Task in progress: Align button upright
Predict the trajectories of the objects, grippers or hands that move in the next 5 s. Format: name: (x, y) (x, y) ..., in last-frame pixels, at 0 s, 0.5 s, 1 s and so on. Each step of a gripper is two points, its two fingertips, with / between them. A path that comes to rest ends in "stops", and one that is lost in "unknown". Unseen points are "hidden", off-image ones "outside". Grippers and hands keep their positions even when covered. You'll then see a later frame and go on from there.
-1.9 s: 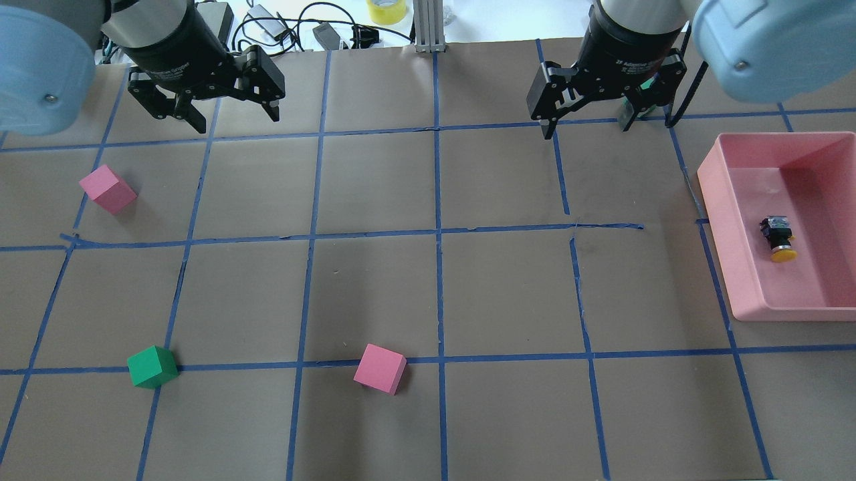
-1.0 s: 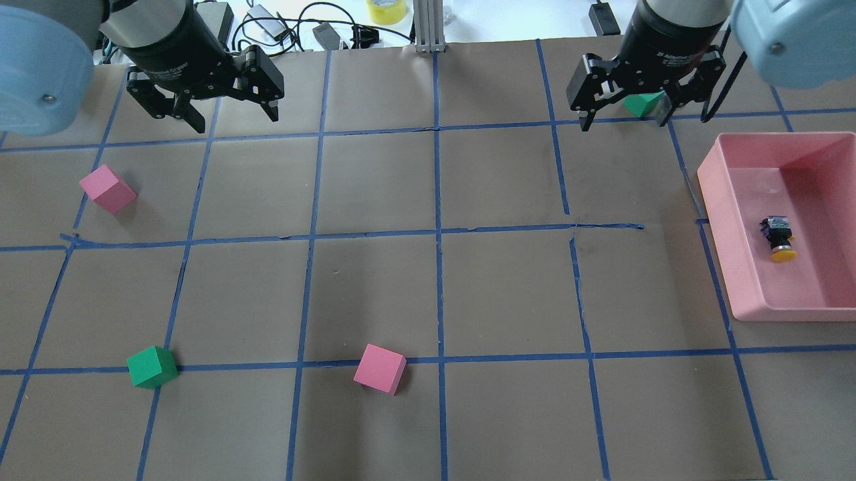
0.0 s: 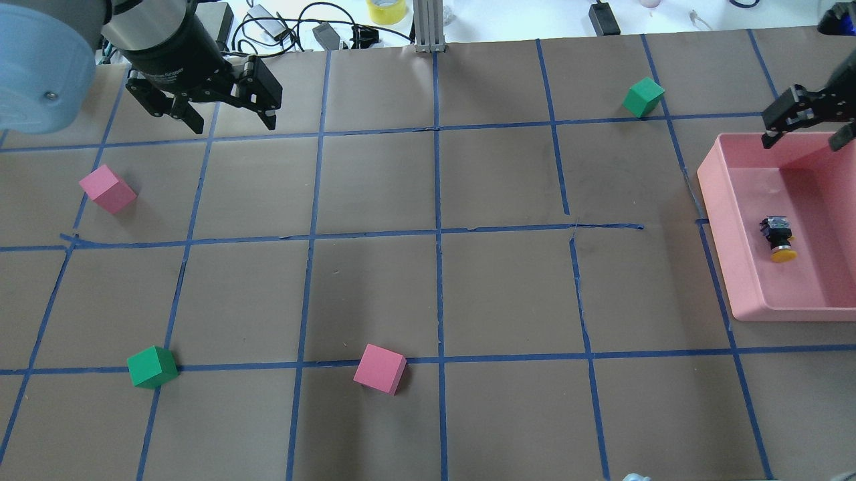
yellow-capped push button: (778, 238) (778, 238) (778, 238) (778, 238) (778, 238) (778, 238) (778, 238) (778, 238) (779, 236) (782, 207) (786, 179)
robot's right gripper: (768, 143)/(830, 146) (787, 168)/(846, 168) (778, 187)/(834, 186) (777, 215)/(831, 214) (772, 225)/(824, 223) (771, 226)/(822, 224) (763, 225)/(813, 224) (756, 227)/(804, 227) (759, 232)/(801, 231) (775, 238)/(797, 237) (802, 200)/(826, 199)

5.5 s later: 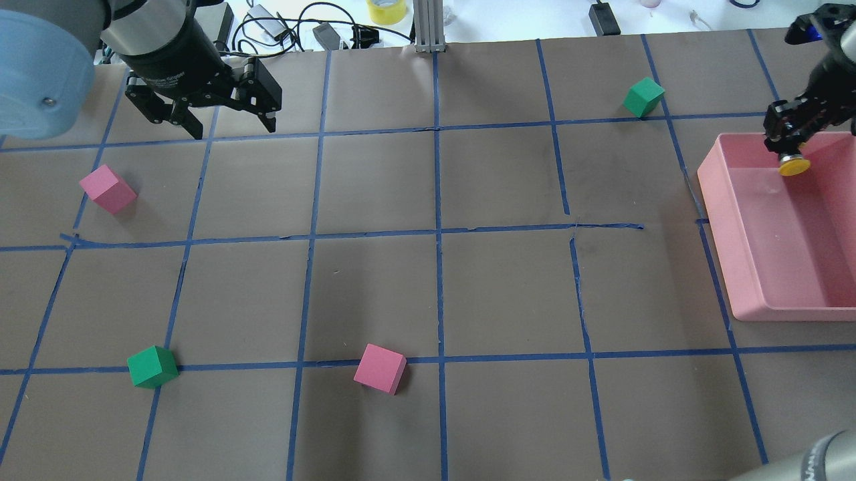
yellow-capped push button: (789, 152) (651, 153) (520, 167) (435, 198) (420, 215) (423, 224) stops
robot's left gripper: (204, 134)/(271, 127) (204, 133)/(270, 126) (204, 132)/(270, 125) (203, 132)/(270, 125) (203, 132)/(269, 125) (200, 133)/(266, 126) (197, 131)/(264, 123) (196, 131)/(262, 123) (198, 132)/(264, 124) (242, 153)/(304, 141) (314, 186)/(371, 181)
robot's right gripper: (772, 147)/(797, 142) (636, 132)/(660, 128) (503, 159)/(527, 156) (425, 190)/(447, 186) (408, 209)/(427, 203) (411, 219)/(430, 212) (413, 224)/(432, 217) (404, 223)/(439, 211) (414, 205)/(460, 190) (491, 168)/(544, 160) (546, 141)/(607, 131)

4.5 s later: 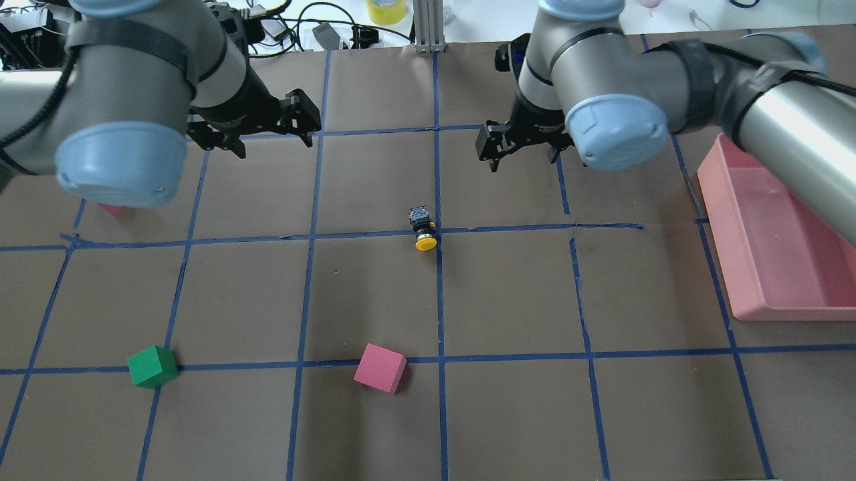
yellow-capped push button: (423, 228) (423, 228) hidden hidden (423, 228) (423, 228) (423, 228) (421, 224) (415, 181) (415, 161) (422, 178)
robot's left gripper: (244, 153)/(305, 142) (316, 187)/(373, 182) (374, 223)/(426, 216) (398, 238)/(443, 230) (411, 234)/(454, 225) (411, 234)/(451, 229) (410, 235)/(444, 233) (415, 234)/(435, 233) (402, 202)/(422, 200) (405, 159)/(424, 153) (419, 190)/(434, 175)
robot's right gripper: (492, 168)/(546, 160) (546, 140)/(608, 131) (559, 153)/(622, 144) (568, 154)/(632, 143) (568, 150)/(632, 139) (567, 141)/(633, 131) (567, 136)/(635, 128) (566, 140)/(633, 131) stops

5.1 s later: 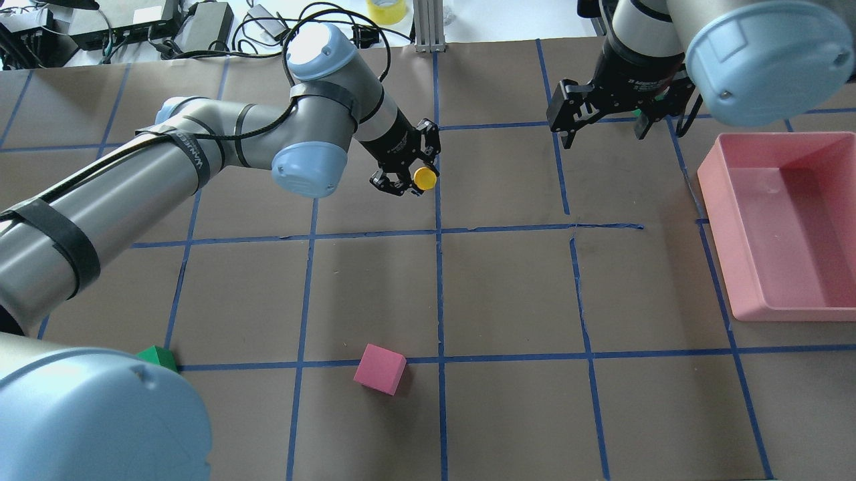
yellow-capped push button: (423, 180) (423, 186) (429, 208) stops
robot's left gripper: (420, 191)/(434, 175) (424, 194)/(433, 176) (429, 219)/(439, 201) (433, 221)/(443, 203) (418, 211)/(440, 170) (374, 147)/(408, 105) (294, 102)/(348, 75) (211, 117)/(275, 114) (190, 144)/(255, 145) (189, 148)/(255, 149) (194, 126)/(259, 127)

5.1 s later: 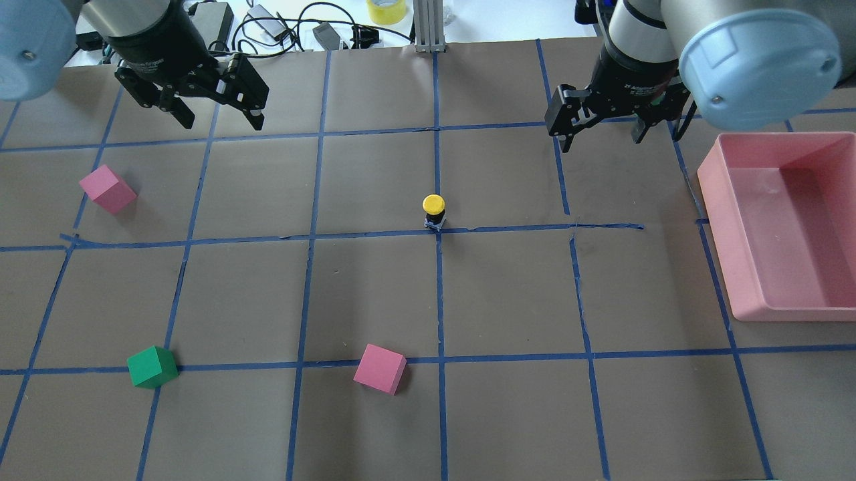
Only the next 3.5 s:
robot's left gripper: (194, 125)/(258, 125) (165, 114)/(230, 111) (168, 108)/(232, 102) (175, 127)/(236, 121) (152, 115)/(219, 111) (183, 110)/(252, 104) stops

